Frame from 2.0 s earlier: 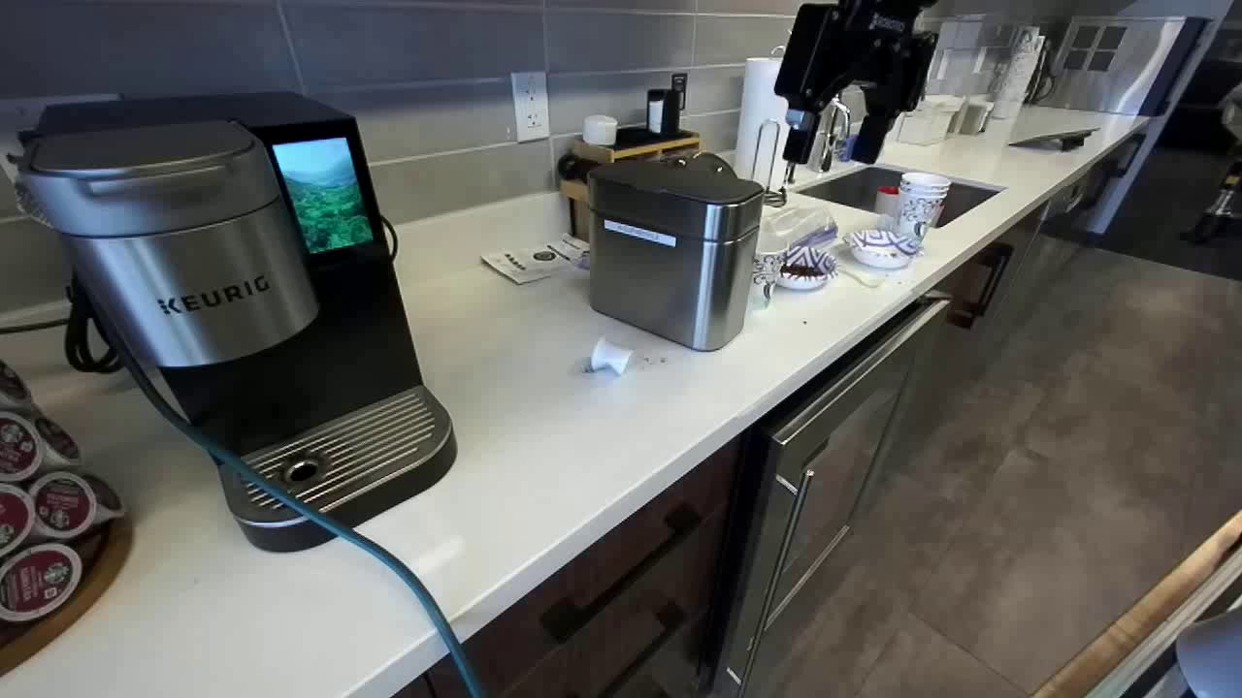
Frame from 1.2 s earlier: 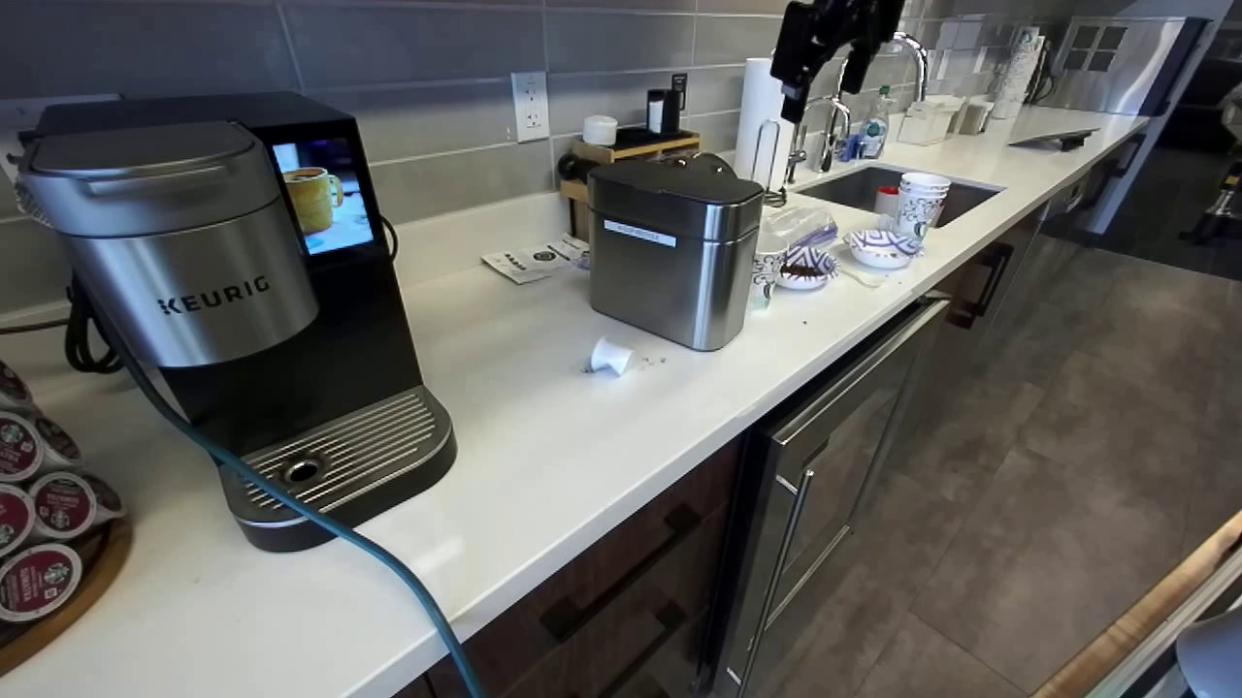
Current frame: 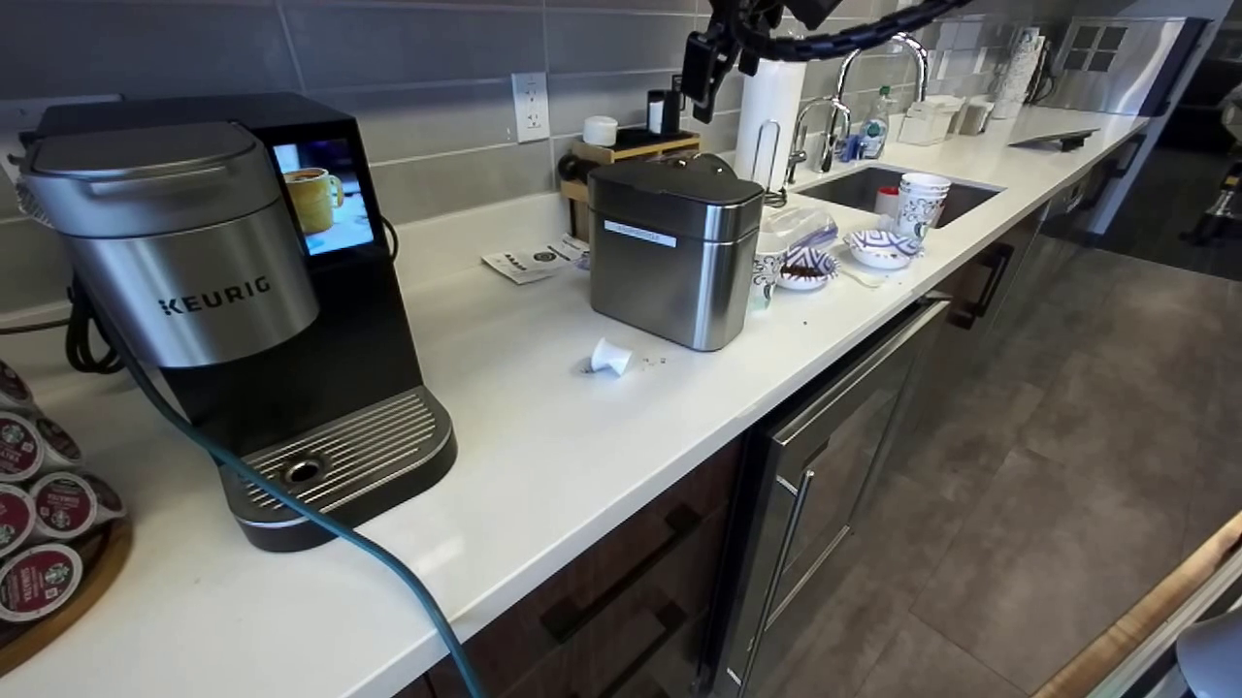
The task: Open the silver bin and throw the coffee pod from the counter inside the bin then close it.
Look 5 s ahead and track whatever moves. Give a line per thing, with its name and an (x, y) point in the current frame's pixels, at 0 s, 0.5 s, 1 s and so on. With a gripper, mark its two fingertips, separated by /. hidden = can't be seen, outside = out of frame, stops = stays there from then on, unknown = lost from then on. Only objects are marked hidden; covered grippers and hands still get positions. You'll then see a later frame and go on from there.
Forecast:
silver bin lid: (675, 180) (675, 180) (675, 180) (675, 180) (675, 180) (678, 172) (682, 160) (686, 148) (698, 134) (705, 132) (711, 132)
gripper: (744, 74)/(703, 117) (717, 81)/(682, 134) (690, 117)/(660, 169) (675, 140)/(646, 191) (680, 142)/(652, 193) (690, 142)/(662, 193) (698, 127)/(667, 178) (724, 88)/(683, 137) (769, 68)/(719, 113) (797, 63)/(742, 105) (817, 48)/(757, 89)

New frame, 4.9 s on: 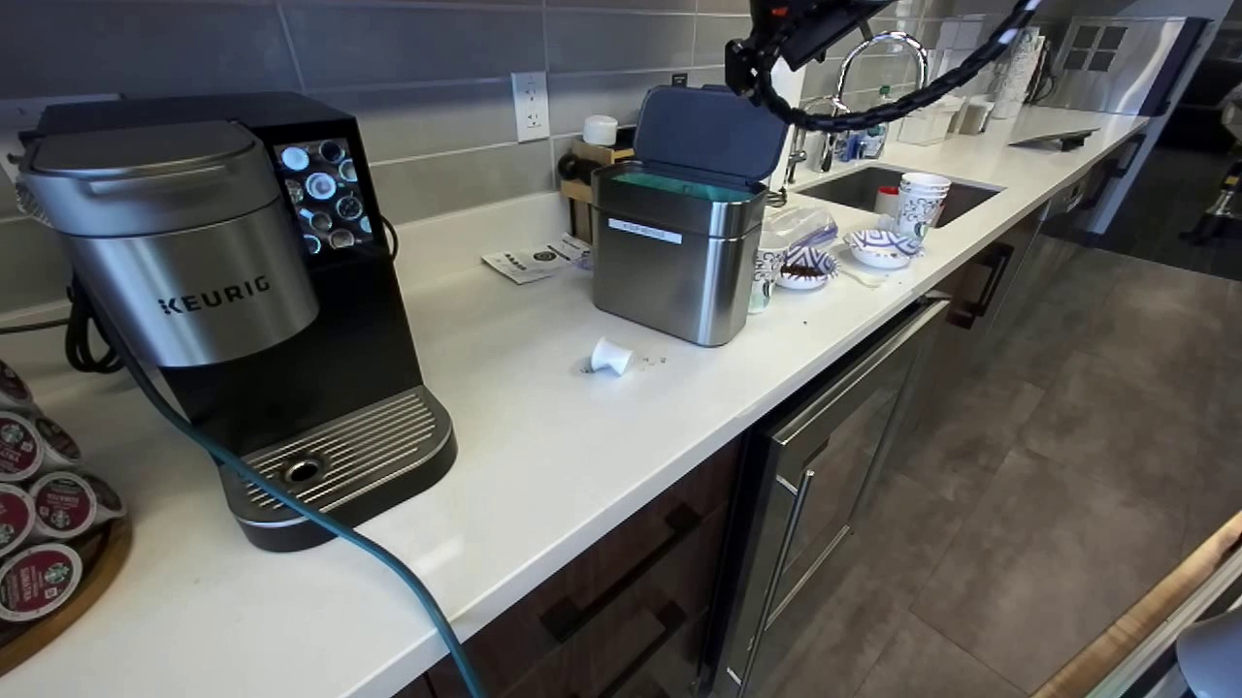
gripper: (813, 59)/(756, 100) (806, 46)/(738, 74) (763, 111)/(685, 112) (703, 168)/(640, 178) (674, 233)/(638, 266) (656, 261)/(632, 299) (663, 291)/(636, 327) (662, 303)/(626, 337) (654, 320)/(616, 358) (646, 329)/(607, 366) (639, 334)/(601, 370)

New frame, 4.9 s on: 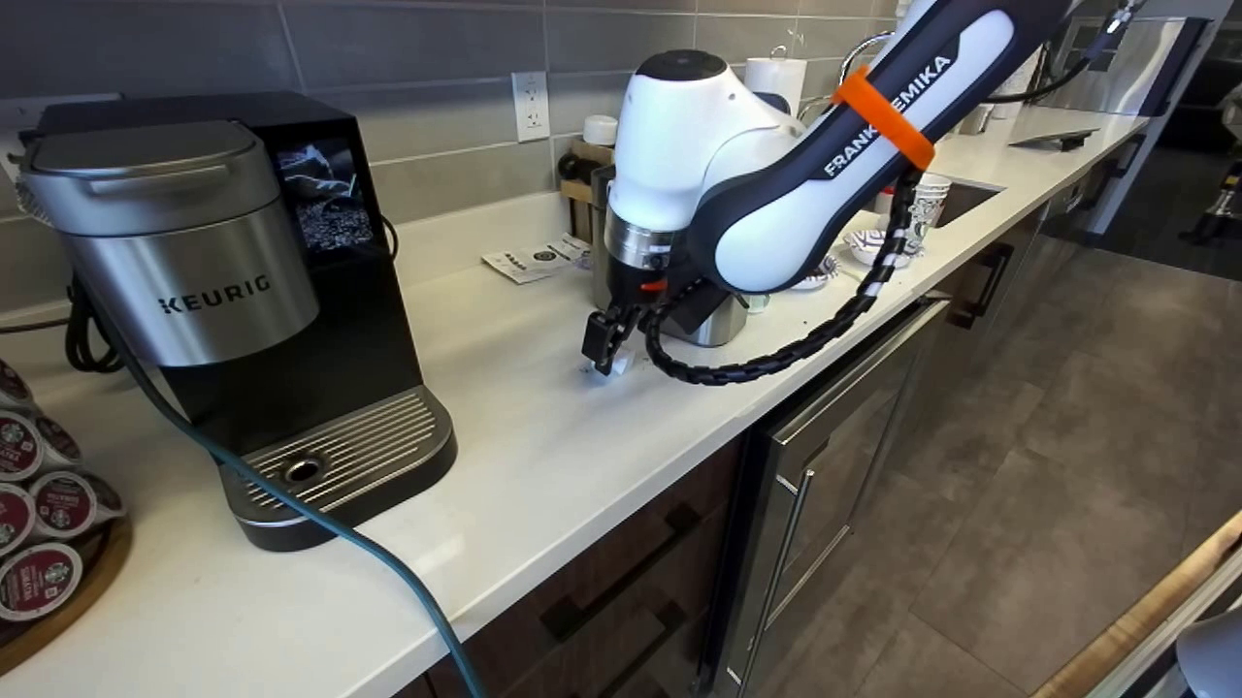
white coffee pod: (609, 357) (609, 357) (603, 346) (595, 333) (589, 291) (606, 223) (637, 176) (662, 180) (687, 184) hidden hidden
gripper: (642, 333)/(604, 370) (626, 344)/(596, 373) (613, 350)/(598, 363) (599, 329)/(587, 337) (589, 293)/(576, 300) (607, 222)/(593, 228) (654, 158)/(642, 163) (689, 153)/(680, 158) (707, 156)/(697, 161) (724, 147)/(693, 162) (741, 127)/(697, 137)

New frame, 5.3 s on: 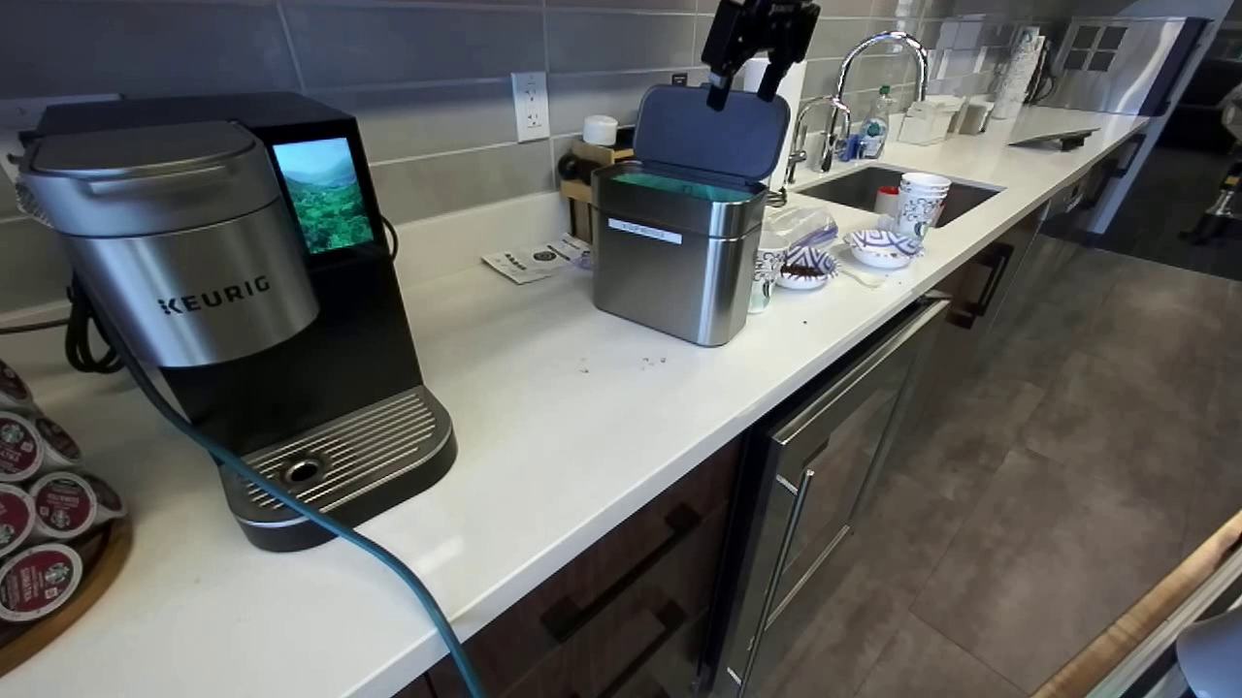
silver bin lid: (712, 132) (712, 132) (712, 132) (712, 132) (712, 132) (710, 131) (700, 144) (684, 170) (679, 178) stops
gripper: (761, 101)/(715, 110) (771, 99)/(726, 108) (808, 62)/(763, 68) (817, 65)/(789, 64) (785, 80)/(770, 75) (757, 99)/(748, 82) (740, 97)/(736, 70) (731, 98)/(722, 64) (725, 78)/(694, 58) (765, 70)/(723, 60) (809, 45)/(761, 43)

